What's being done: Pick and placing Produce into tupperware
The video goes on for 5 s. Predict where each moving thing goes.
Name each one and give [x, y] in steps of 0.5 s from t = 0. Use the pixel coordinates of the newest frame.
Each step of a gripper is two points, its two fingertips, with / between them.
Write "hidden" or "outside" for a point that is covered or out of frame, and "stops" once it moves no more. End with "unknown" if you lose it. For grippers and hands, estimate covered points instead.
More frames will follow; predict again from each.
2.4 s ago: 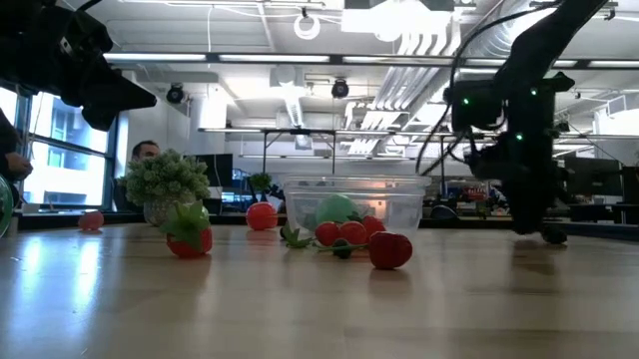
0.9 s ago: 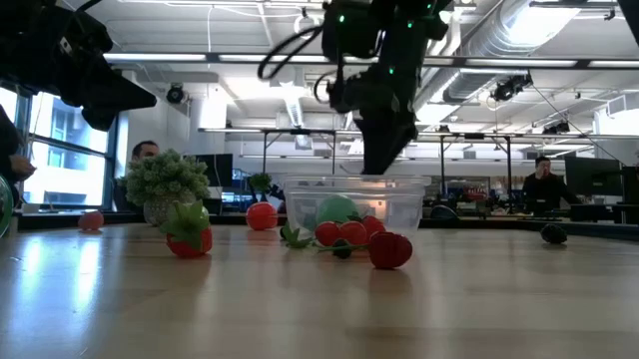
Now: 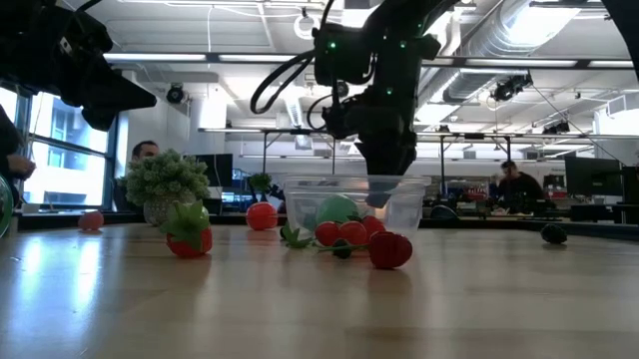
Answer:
small dark fruit: [377, 198] [378, 214] [378, 215] hidden hidden hidden hidden hidden hidden hidden hidden
robot's right gripper: [376, 206]/[379, 207] [379, 220]/[381, 220] [375, 219]/[378, 219] [375, 212]/[379, 213] [364, 113]/[367, 120] [457, 41]/[459, 48] [570, 152]/[565, 154] [567, 183]/[571, 186] [554, 207]/[579, 213] [539, 222]/[569, 231] [539, 242]/[569, 246]

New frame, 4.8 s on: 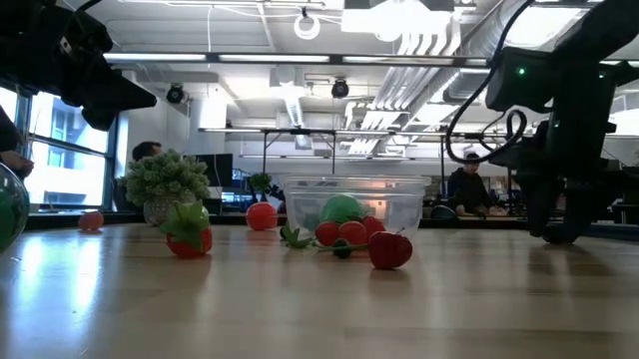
blackberry: [554, 234] [555, 234] [556, 234] [554, 232] [473, 151] [397, 59] [375, 141] [380, 206] [383, 210] [388, 220] [392, 227]
robot's right gripper: [536, 237]/[566, 243] [540, 242]/[566, 246] [546, 243]/[564, 246] [545, 242]/[562, 245] [461, 151]/[473, 160] [380, 25]/[386, 39] [363, 165]/[371, 171] [372, 213]/[379, 213] [372, 213]/[378, 213] [371, 212]/[379, 214] [357, 159]/[365, 162]

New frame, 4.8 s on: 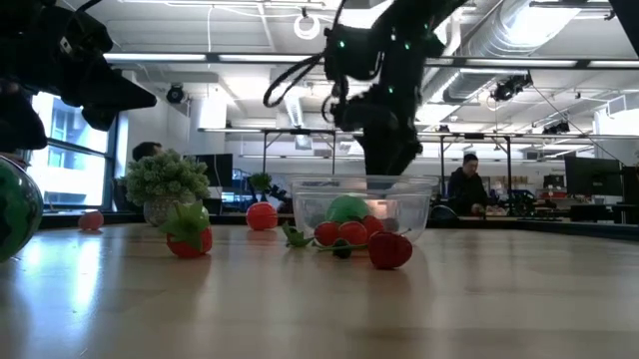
robot's right gripper: [372, 194]/[380, 196] [350, 100]/[356, 104] [403, 28]/[409, 31] outside/[494, 17] [455, 91]/[439, 104] [445, 213]/[424, 212] [420, 218]/[406, 218] [411, 209]/[399, 212] [393, 235]/[383, 234] [384, 265]/[377, 257] [385, 266]/[378, 259]

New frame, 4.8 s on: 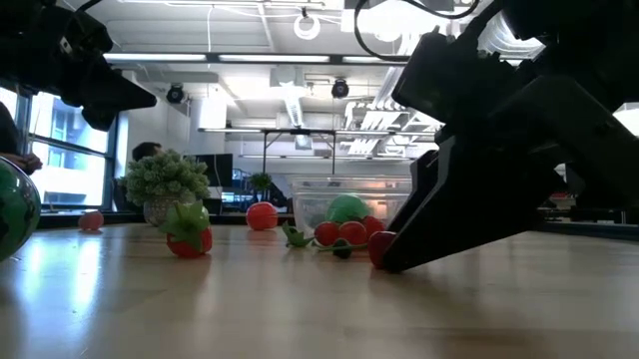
red cherry with green stem: [389, 250] [388, 250] [383, 233] [375, 142] [372, 49] [375, 156] [377, 198] [375, 201] [372, 203] [377, 215] [383, 227]
robot's right gripper: [385, 265]/[378, 257] [384, 265]/[380, 260] [381, 261]/[377, 257] [356, 115]/[353, 121] [363, 46]/[364, 52] [366, 173]/[369, 174] [376, 203]/[377, 205] [367, 198]/[367, 200] [358, 208]/[359, 209] [367, 214]/[368, 215] [363, 209]/[365, 210]

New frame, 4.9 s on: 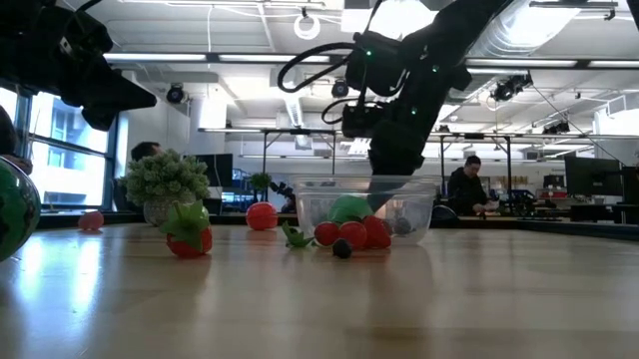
blackberry: [401, 226] [401, 226] [401, 226] [399, 226] [398, 225] [398, 225] [398, 225] [398, 225] [396, 225] [389, 225] [386, 224]
red cherry with green stem: [383, 227] [383, 227] [383, 227] [383, 227] [382, 226] [382, 226] [382, 226] [382, 226] [380, 226] [373, 226] [370, 225]
clear plastic tupperware: [365, 208] [365, 208] [367, 208] [369, 208] [371, 208] [371, 208] [371, 208] [371, 208] [367, 208] [356, 208] [351, 208]
green lime: [351, 213] [351, 213] [352, 213] [354, 213] [355, 213] [355, 213] [355, 213] [355, 213] [352, 213] [342, 213] [338, 213]
robot's right gripper: [367, 213]/[368, 213] [376, 209]/[377, 210] [378, 193]/[380, 192] [373, 191]/[376, 191] [371, 189]/[374, 189] [379, 100]/[381, 108] [478, 88]/[471, 99] [450, 213]/[444, 209] [390, 250]/[390, 243] [380, 247]/[382, 243] [390, 250]/[389, 248]

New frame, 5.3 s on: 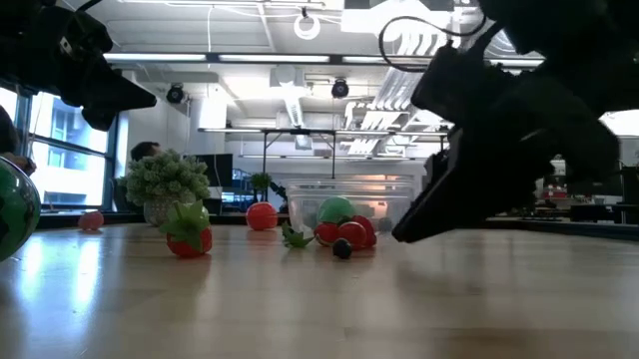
round dark berry: [341, 248] [340, 248] [338, 248] [337, 248] [337, 248] [337, 248] [337, 248] [330, 153] [338, 60] [339, 111] [330, 173]
robot's right gripper: [400, 236]/[394, 236] [372, 260]/[368, 252] [346, 257]/[347, 249] [337, 256]/[339, 250] [333, 255]/[336, 250] [335, 256]/[337, 253] [335, 255]/[336, 253] [320, 171]/[320, 173] [334, 19]/[335, 23] [339, 123]/[341, 126] [324, 186]/[326, 187]

